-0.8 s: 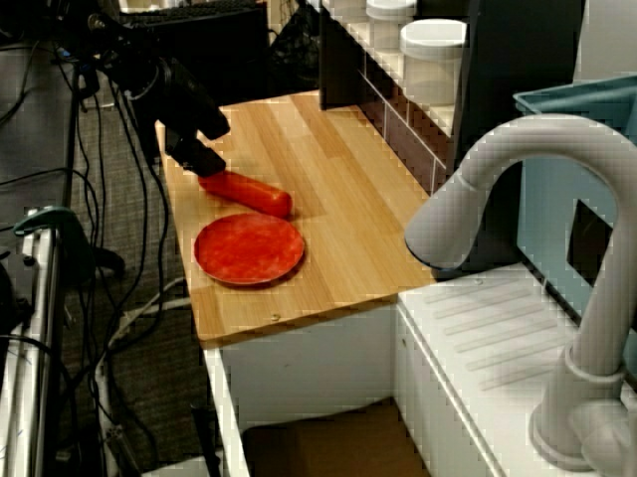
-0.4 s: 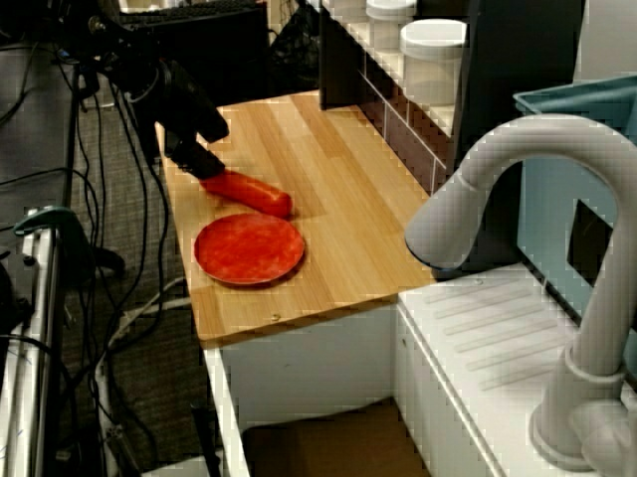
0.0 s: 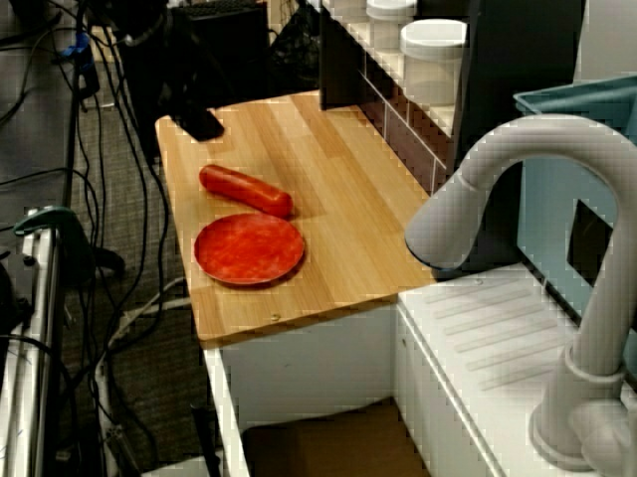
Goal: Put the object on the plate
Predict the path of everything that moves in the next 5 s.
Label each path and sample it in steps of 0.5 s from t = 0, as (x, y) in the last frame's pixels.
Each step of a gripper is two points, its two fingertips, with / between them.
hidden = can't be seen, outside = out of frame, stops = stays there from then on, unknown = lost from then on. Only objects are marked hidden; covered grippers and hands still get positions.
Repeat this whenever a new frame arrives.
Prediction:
red toy sausage: (246, 191) (246, 191) (246, 191) (246, 191) (246, 191) (248, 190) (250, 189) (252, 188) (254, 180) (240, 132) (234, 131)
black robot gripper: (214, 135)/(219, 99) (208, 119)/(224, 87) (228, 145)/(256, 113) (237, 154)/(265, 120) (222, 183)/(251, 148) (218, 203)/(248, 168) (228, 203)/(254, 172) (239, 201)/(262, 172) (245, 193)/(267, 167) (229, 146)/(251, 119) (223, 148)/(248, 118)

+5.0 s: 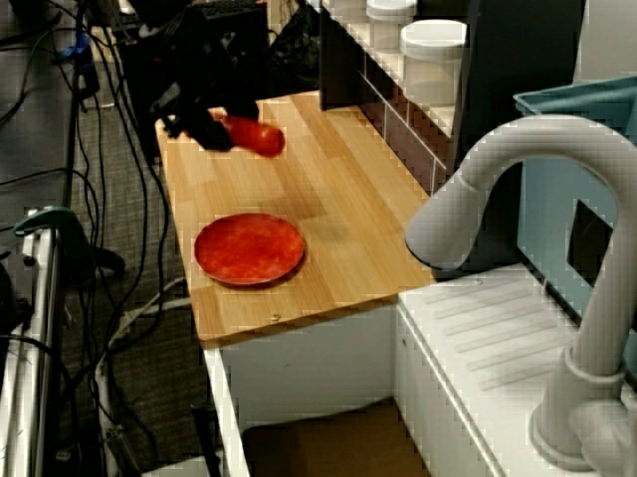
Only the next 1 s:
red toy sausage: (234, 131) (231, 168) (229, 205)
black robot gripper: (223, 148)/(248, 118) (219, 183)/(244, 154) (215, 218)/(240, 189)

